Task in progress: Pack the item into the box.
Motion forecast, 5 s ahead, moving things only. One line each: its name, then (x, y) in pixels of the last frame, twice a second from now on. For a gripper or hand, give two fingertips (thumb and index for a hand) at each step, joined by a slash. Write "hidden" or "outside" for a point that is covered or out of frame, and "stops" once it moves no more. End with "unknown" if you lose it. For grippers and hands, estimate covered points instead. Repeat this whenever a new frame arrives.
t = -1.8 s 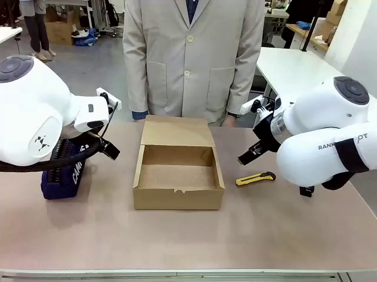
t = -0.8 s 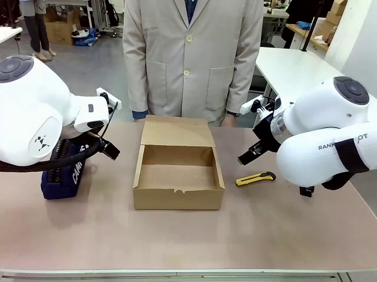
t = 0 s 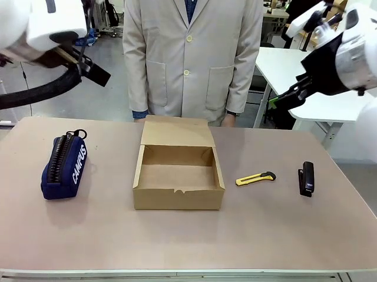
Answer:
hand on the right: (219, 136)/(223, 145) (218, 135)/(222, 145) (218, 135)/(222, 145) (217, 125)/(221, 132) (225, 127)/(236, 139) (234, 140)/(254, 159) stops
robot's left gripper: (105, 80)/(70, 56) (77, 89)/(40, 78) outside outside outside outside stops
robot's right gripper: (298, 83)/(272, 103) (316, 108)/(290, 116) outside outside outside outside outside (327, 143)/(318, 118) (304, 171)/(288, 161) (286, 192)/(282, 204) (280, 150)/(276, 173)

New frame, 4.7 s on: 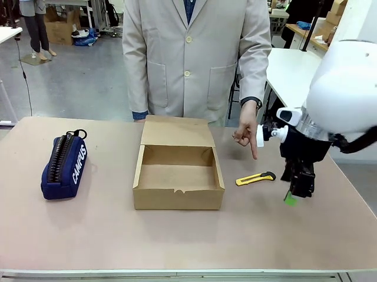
yellow utility knife: (256, 179) (256, 179) (256, 179) (256, 179) (256, 179) (255, 178) (255, 178) (256, 178) (267, 178) (278, 170) (278, 157)
hand on the right: (236, 140)/(256, 159) (235, 140)/(255, 158) (235, 140)/(254, 158) (234, 139)/(254, 158) (234, 139)/(253, 158) (234, 139)/(252, 158) (234, 140)/(253, 159) (234, 140)/(253, 159) (223, 128)/(236, 141) (207, 117)/(214, 124) (211, 136)/(216, 145)
robot's right gripper: (286, 184)/(289, 204) (281, 157)/(278, 180) (278, 161)/(281, 184) (270, 159)/(278, 179) (263, 166)/(270, 183) (261, 170)/(268, 186) (261, 171)/(266, 183) (263, 175)/(265, 181) (275, 177)/(277, 183) (296, 165)/(294, 172) (293, 158)/(290, 165)

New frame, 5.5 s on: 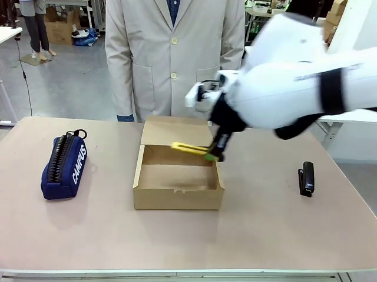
yellow utility knife: (198, 151) (175, 162) (181, 176) (182, 178) (182, 180) (182, 181) stops
robot's right gripper: (217, 150)/(214, 157) (188, 160)/(185, 167) (192, 173)/(190, 180) (194, 166)/(190, 183) (195, 164)/(190, 183) (194, 156)/(189, 175) (192, 138)/(184, 156) (192, 138)/(184, 156) (192, 129)/(180, 142) (287, 96)/(280, 85) (373, 94)/outside

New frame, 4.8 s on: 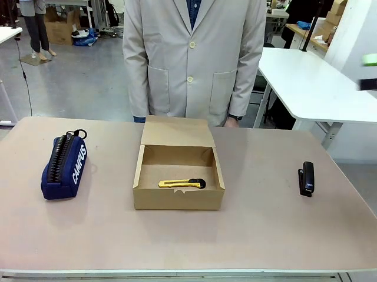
hand on the left: outside outside outside outside (177, 145)/(166, 160) (176, 146)/(164, 161) (175, 148)/(164, 162) (177, 132)/(169, 145) (163, 129)/(156, 140) outside outside
hand on the right: (221, 136)/(226, 146) (221, 136)/(226, 146) (219, 131)/(224, 141) outside (181, 145)/(194, 162) (181, 144)/(194, 162) (181, 144)/(195, 161) (185, 126)/(195, 141) (211, 126)/(216, 137) (225, 134)/(229, 143) (225, 134)/(229, 143)
robot's left gripper: outside outside outside outside outside outside outside (54, 65)/(52, 99) (73, 75)/(69, 107) (125, 92)/(118, 113) (135, 105)/(127, 123)
robot's right gripper: (361, 87)/(368, 62) (368, 91)/outside (371, 89)/outside (371, 89)/outside (371, 89)/outside (371, 90)/outside (369, 90)/outside (281, 115)/(281, 92) (261, 125)/(257, 103) (248, 131)/(243, 110) (236, 134)/(230, 114)

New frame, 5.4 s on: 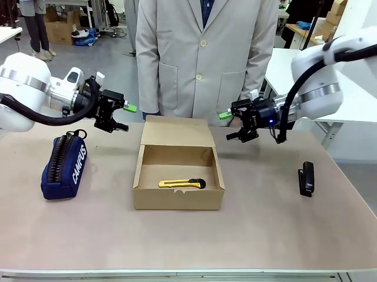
cardboard box with hinged lid: (178, 164) (178, 164) (178, 164) (178, 164) (178, 164) (178, 163) (179, 158) (179, 153) stops
robot's left gripper: (136, 112)/(129, 129) (144, 124)/(137, 139) (151, 126)/(146, 141) (154, 128)/(151, 141) (156, 128)/(154, 138) (156, 128)/(154, 138) (157, 120)/(155, 129) (159, 109)/(158, 118) (159, 114)/(157, 123) (159, 115)/(157, 123) (160, 120)/(157, 123)
robot's right gripper: (226, 138)/(220, 118) (214, 142)/(208, 121) (209, 144)/(204, 122) (204, 142)/(200, 126) (203, 139)/(201, 129) (204, 139)/(202, 128) (204, 128)/(203, 119) (206, 123)/(205, 115) (206, 123)/(206, 115) (206, 123)/(206, 115) (209, 115)/(210, 110)

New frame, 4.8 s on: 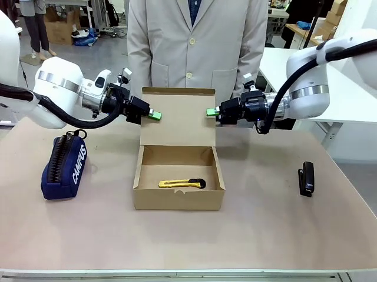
cardboard box with hinged lid: (179, 151) (179, 150) (178, 151) (179, 153) (179, 156) (179, 158) (179, 159) (180, 167) (180, 178) stops
robot's left gripper: (161, 118)/(158, 123) (161, 125)/(159, 125) (154, 127)/(156, 124) (152, 121)/(155, 115) (155, 124)/(159, 115) (155, 128)/(160, 117) (151, 132)/(159, 116) (142, 143)/(156, 124) (131, 160)/(150, 140) (146, 142)/(155, 122) (161, 162)/(162, 145)
robot's right gripper: (207, 118)/(207, 112) (210, 115)/(211, 112) (208, 114)/(209, 112) (207, 113)/(209, 112) (207, 111)/(210, 111) (207, 113)/(210, 113) (210, 116)/(215, 117) (215, 122)/(224, 125) (230, 126)/(242, 127) (214, 125)/(223, 126) (203, 148)/(209, 157)

